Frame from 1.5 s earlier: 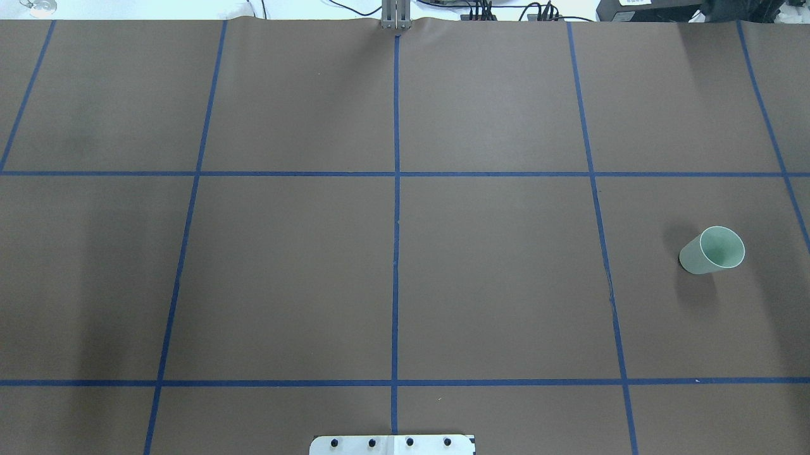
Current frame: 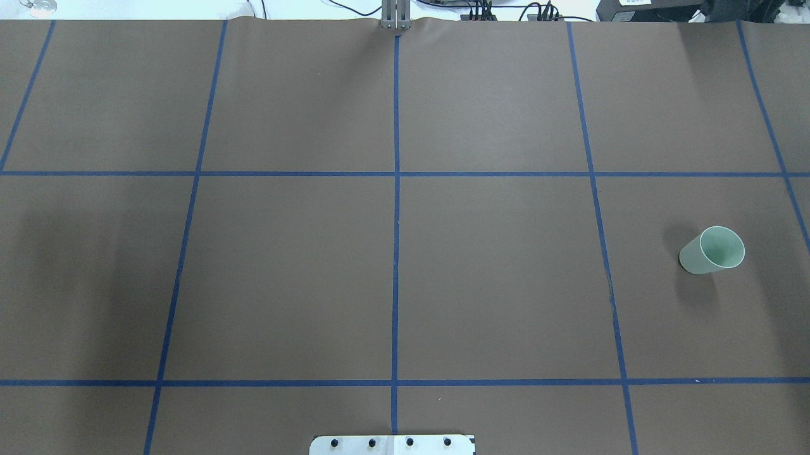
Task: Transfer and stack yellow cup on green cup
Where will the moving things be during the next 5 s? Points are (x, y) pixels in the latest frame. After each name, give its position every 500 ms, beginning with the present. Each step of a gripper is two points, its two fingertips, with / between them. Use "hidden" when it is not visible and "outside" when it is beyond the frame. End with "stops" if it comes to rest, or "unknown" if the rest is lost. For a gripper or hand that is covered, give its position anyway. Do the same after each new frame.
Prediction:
yellow cup: hidden hidden hidden hidden (4, 39) (64, 76) (129, 117) (204, 163) (289, 216) (330, 237) (335, 233)
robot's left gripper: outside outside outside outside outside (43, 35)/(78, 56) (130, 90)/(151, 120) (243, 166)/(249, 204) (329, 222)/(328, 266) (352, 219)/(353, 263) (355, 216)/(357, 258)
robot's right gripper: outside outside outside outside outside outside outside outside outside (803, 142)/outside (682, 125)/(722, 136)

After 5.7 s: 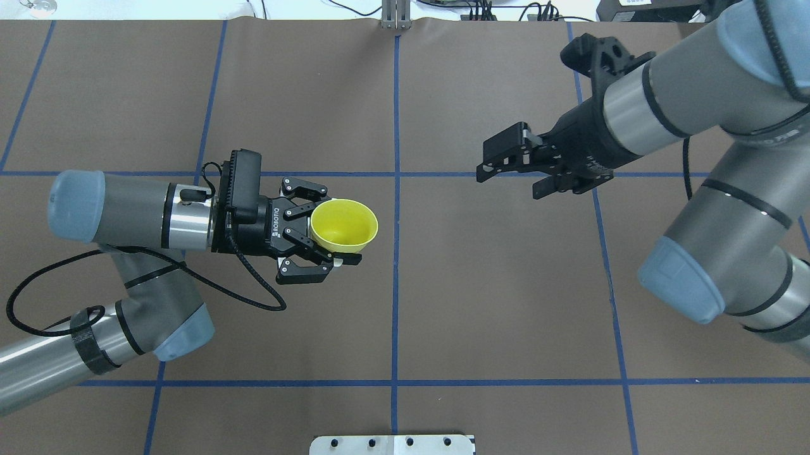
robot's left gripper: (359, 215)/(362, 257) (360, 212)/(364, 254) (364, 214)/(367, 256) (363, 216)/(365, 259) (359, 219)/(360, 263) (358, 218)/(359, 263) (360, 221)/(360, 266) (360, 223)/(361, 269) (360, 225)/(361, 269) (363, 226)/(363, 271) (357, 218)/(358, 279)
robot's right gripper: (479, 176)/(531, 191) (400, 213)/(460, 228) (363, 235)/(426, 247) (353, 236)/(417, 247) (352, 236)/(415, 247) (350, 235)/(411, 246) (346, 233)/(400, 243) (341, 233)/(381, 240) (347, 234)/(376, 239) (358, 236)/(369, 238) (366, 237)/(370, 237)

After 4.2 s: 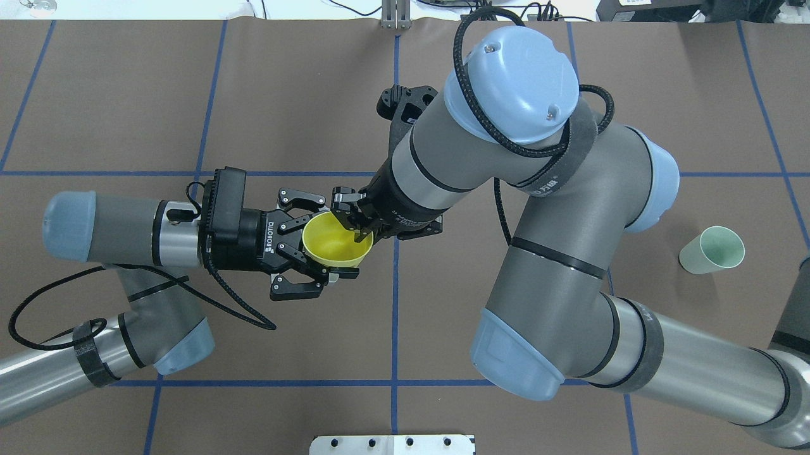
yellow cup: (338, 240) (339, 240) (364, 224) (391, 206) (443, 176) (506, 153) (569, 130) (632, 131) (694, 155) (741, 181) (754, 208)
robot's left gripper: (360, 226)/(361, 271) (364, 224)/(364, 272) (357, 217)/(358, 278) (355, 215)/(357, 275) (336, 182)/(350, 235) (265, 123)/(290, 164) (170, 106)/(202, 144) (15, 104)/(59, 138) outside outside outside
robot's right gripper: (356, 236)/(369, 238) (359, 236)/(369, 238) (371, 237)/(374, 238) (407, 214)/(410, 215) (468, 168)/(471, 169) (538, 131)/(541, 132) (593, 120)/(596, 120) (650, 128)/(652, 128) (728, 141)/(731, 140) (764, 178)/(766, 177) (777, 208)/(779, 207)

